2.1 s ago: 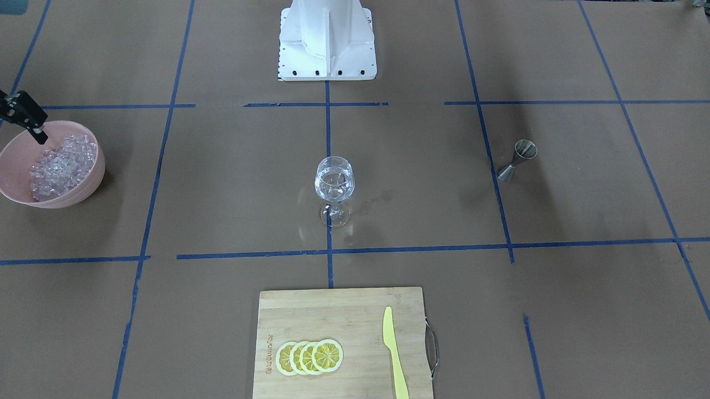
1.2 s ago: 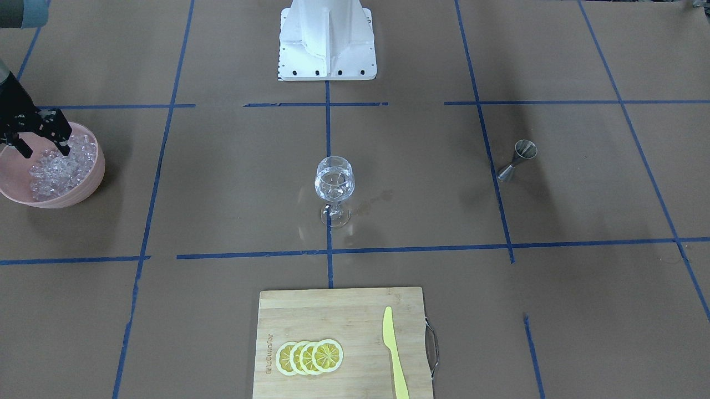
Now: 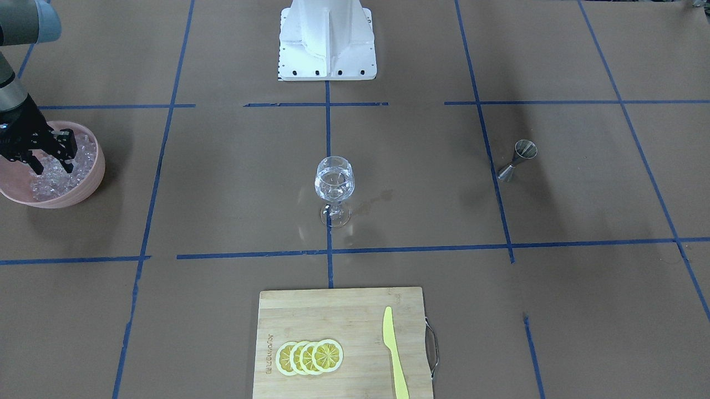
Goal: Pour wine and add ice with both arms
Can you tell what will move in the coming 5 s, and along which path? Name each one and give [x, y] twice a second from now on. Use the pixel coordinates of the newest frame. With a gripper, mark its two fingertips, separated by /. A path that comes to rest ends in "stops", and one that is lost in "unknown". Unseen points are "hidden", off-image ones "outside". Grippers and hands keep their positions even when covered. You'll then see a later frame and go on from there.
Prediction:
clear ice cube: [59, 163] [59, 163] [59, 163] [59, 163] [62, 162] [88, 152] [114, 143] [194, 153] [280, 165] [330, 173] [332, 176]
robot's right gripper: [70, 172]/[43, 173] [70, 167]/[41, 168] [70, 165]/[46, 167] [70, 166]/[50, 167] [67, 163]/[57, 163] [70, 142]/[59, 145] [113, 146]/[102, 148] [205, 139]/[193, 140] [306, 160]/[295, 159] [342, 184]/[331, 183] [340, 180]/[329, 179]

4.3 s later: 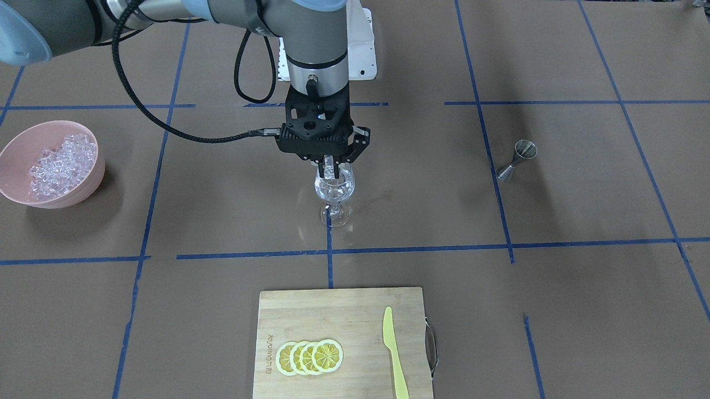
clear ice cube: [330, 172] [331, 175] [332, 178] [334, 181] [334, 184] stops
robot's right gripper: [335, 180]/[324, 179] [342, 183]/[331, 182] [339, 177]/[328, 176] [345, 175]/[323, 173] [359, 169]/[311, 165] [301, 176]/[247, 175] [164, 188]/[104, 192] [56, 190]/outside outside outside outside

